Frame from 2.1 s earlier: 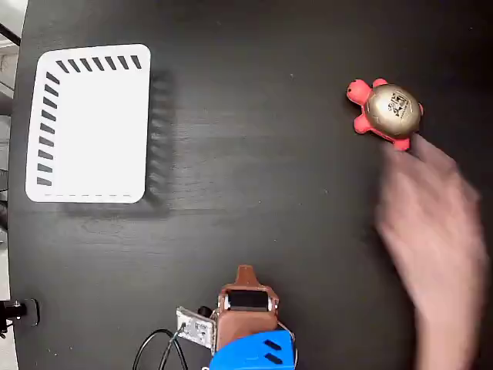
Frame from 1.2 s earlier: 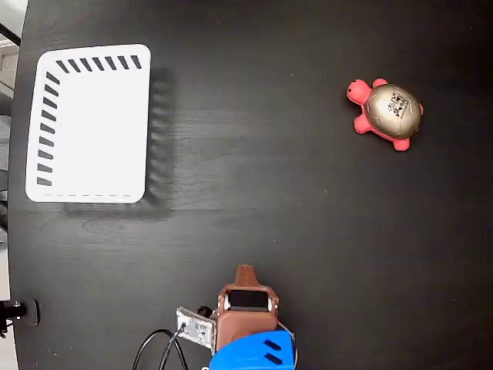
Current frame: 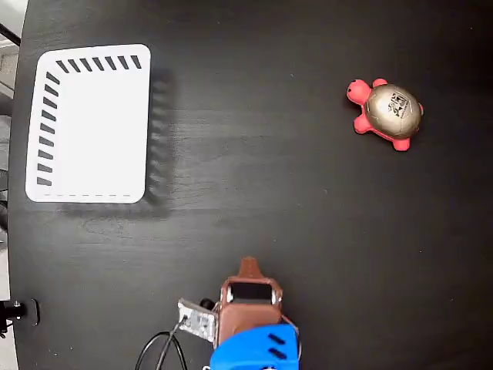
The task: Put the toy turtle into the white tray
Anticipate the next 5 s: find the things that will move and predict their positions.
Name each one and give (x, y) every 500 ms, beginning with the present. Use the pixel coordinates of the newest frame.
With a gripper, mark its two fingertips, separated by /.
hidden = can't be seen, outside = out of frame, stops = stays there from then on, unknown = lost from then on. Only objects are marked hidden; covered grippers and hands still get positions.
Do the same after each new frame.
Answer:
red toy turtle with gold shell: (388, 113) (388, 113) (388, 113) (388, 113) (388, 113) (388, 113) (387, 115) (385, 117) (384, 120) (382, 124) (376, 128)
brown robot gripper: (249, 258)/(249, 282) (285, 209)/(279, 243) (334, 146)/(319, 190) (383, 101)/(362, 148) (401, 94)/(377, 143) (400, 91)/(377, 140) (398, 94)/(376, 141) (397, 97)/(376, 143) (393, 103)/(375, 144) (389, 111)/(375, 144) (382, 113)/(369, 148)

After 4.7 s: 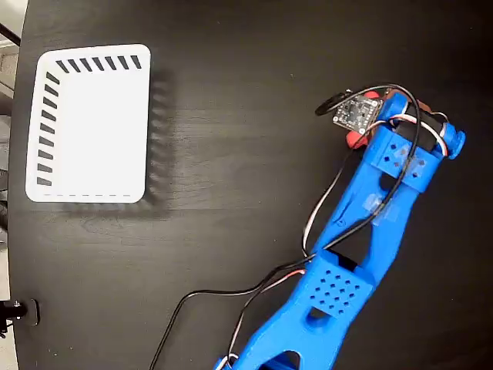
red toy turtle with gold shell: (381, 125) (373, 129) (278, 114) (176, 97) (95, 97) (82, 115) (87, 125) (93, 122) (97, 119) stops
brown robot gripper: (388, 112)/(375, 144) (380, 114)/(366, 151) (283, 95)/(278, 135) (180, 74)/(184, 118) (94, 77)/(106, 118) (77, 98)/(92, 135) (76, 111)/(95, 148) (73, 109)/(98, 153) (77, 111)/(106, 162) (128, 144)/(152, 199) (206, 200)/(214, 240)

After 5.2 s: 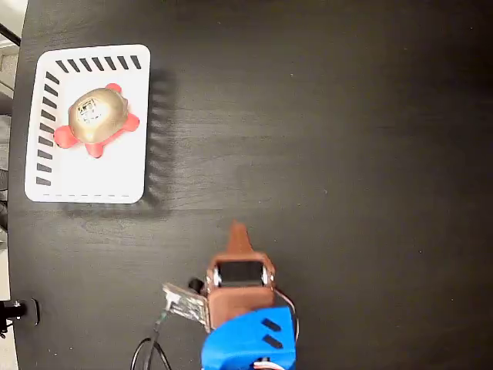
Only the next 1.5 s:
brown robot gripper: (238, 224)/(240, 256) (241, 238)/(242, 261) (245, 252)/(245, 267) (248, 266)/(248, 272)

